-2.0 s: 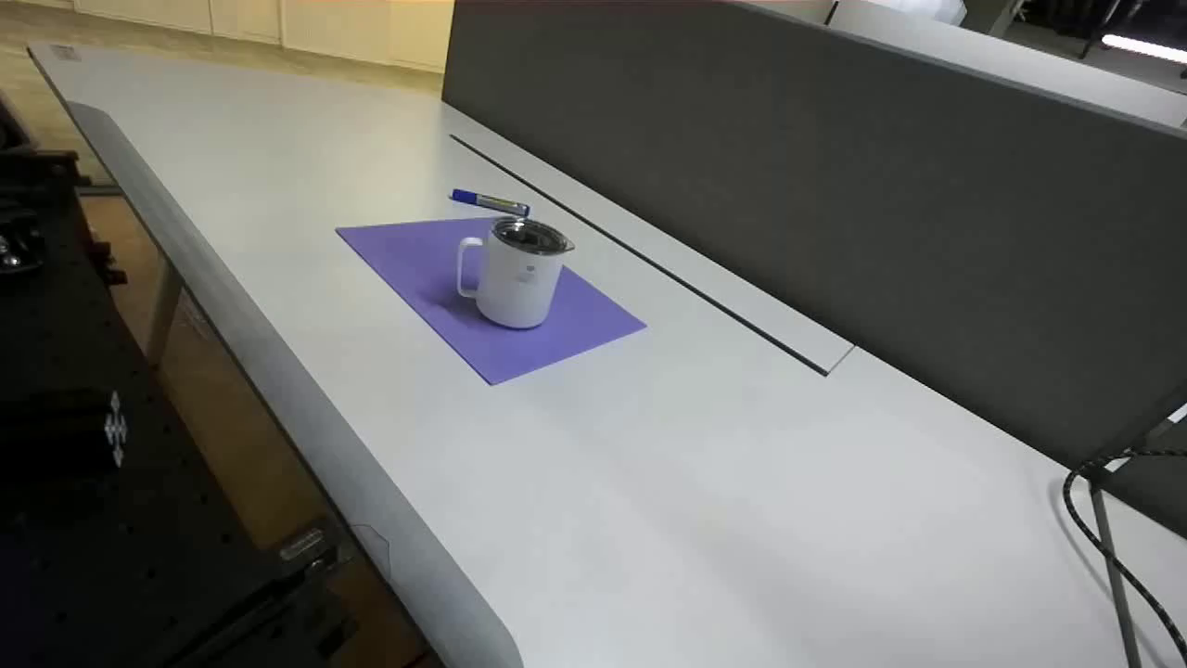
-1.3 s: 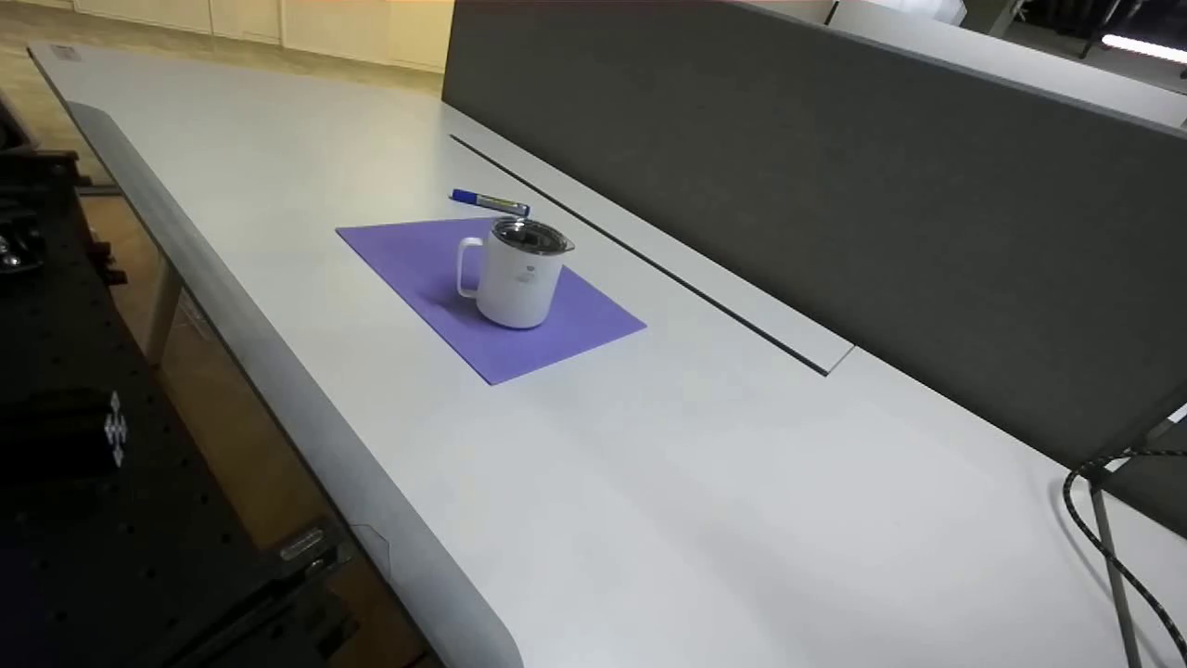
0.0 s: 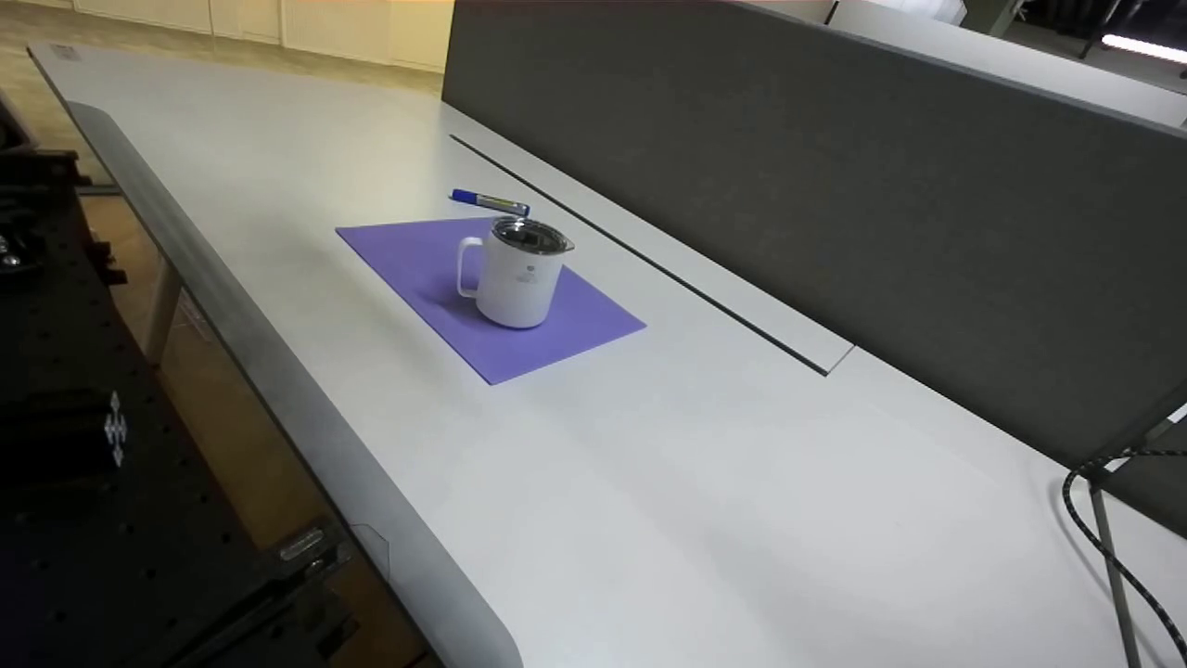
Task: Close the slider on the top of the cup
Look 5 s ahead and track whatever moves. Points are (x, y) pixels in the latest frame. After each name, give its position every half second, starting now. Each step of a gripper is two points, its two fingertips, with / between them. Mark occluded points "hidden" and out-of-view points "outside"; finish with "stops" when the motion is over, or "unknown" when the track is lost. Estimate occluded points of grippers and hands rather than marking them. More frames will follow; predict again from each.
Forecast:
black two-finger gripper: outside outside outside (563, 124)/(572, 126) (533, 174)/(543, 176) (540, 195)/(549, 197) (547, 242)/(556, 244) (557, 248)/(565, 250) (542, 240)/(550, 242) (529, 231)/(536, 233) (531, 217)/(538, 218)

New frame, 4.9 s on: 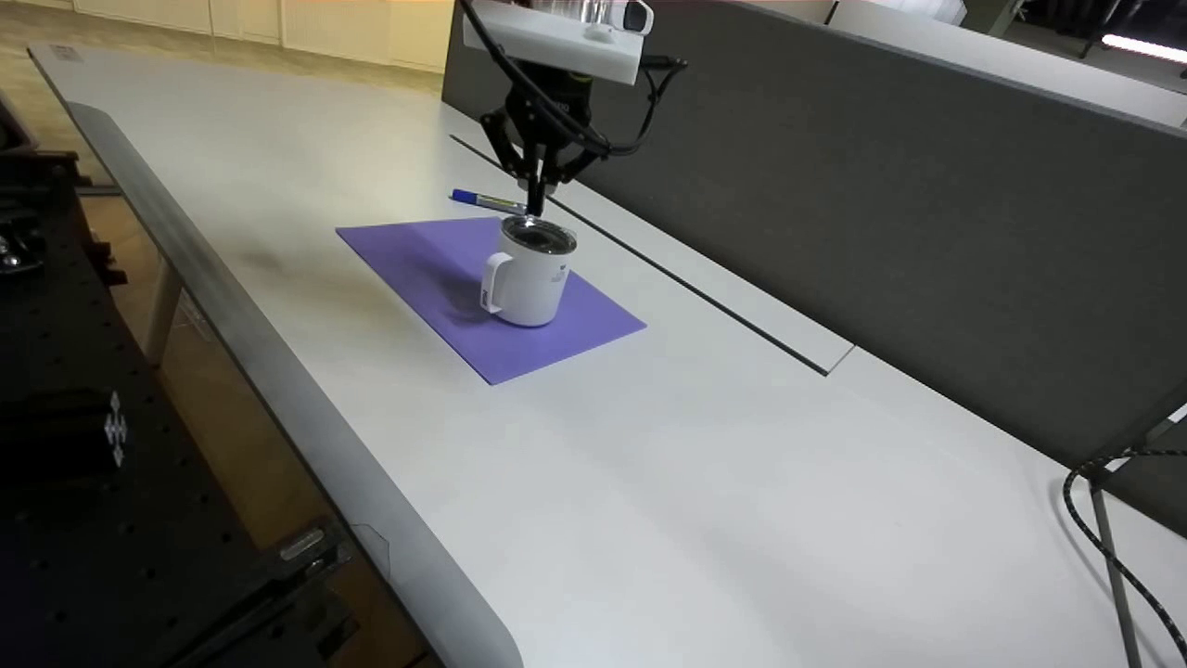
black two-finger gripper: (530, 215)/(538, 217) (535, 225)/(543, 227) (551, 238)/(558, 239) (558, 241)/(565, 241) (559, 243)/(566, 241) (551, 241)/(558, 239) (543, 240)/(550, 238) (533, 239)/(540, 238) (522, 239)/(529, 238) stops

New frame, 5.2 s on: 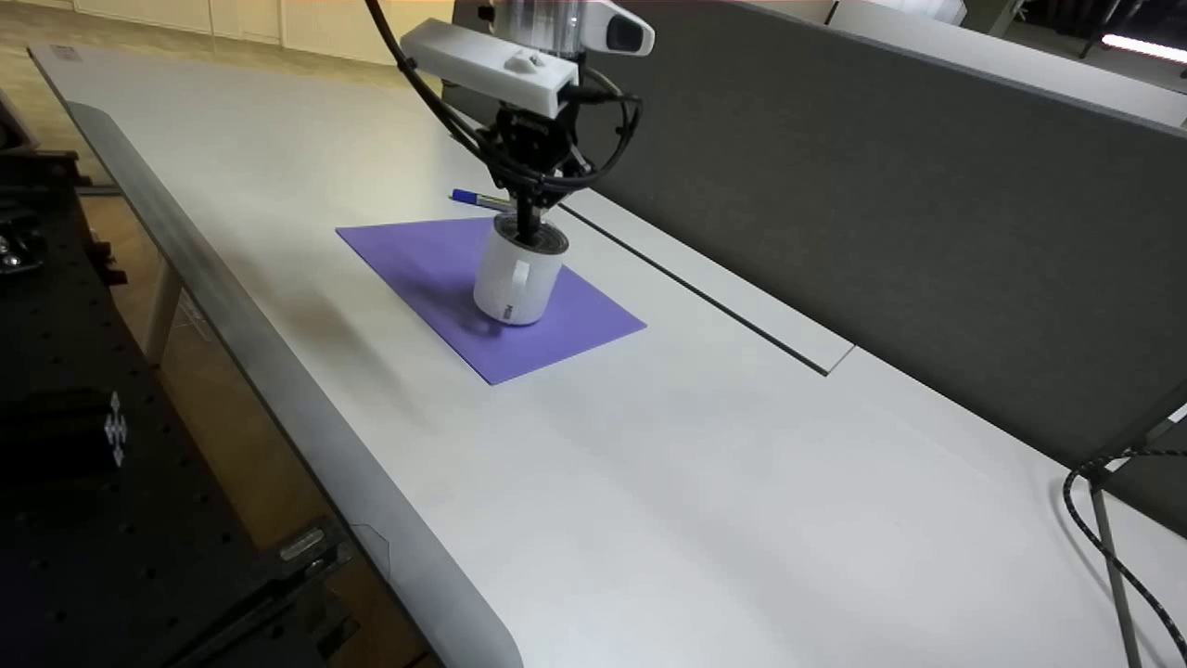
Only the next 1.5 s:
black two-finger gripper: (525, 241)/(532, 239) (523, 229)/(530, 229) (490, 180)/(499, 184) (504, 144)/(558, 173)

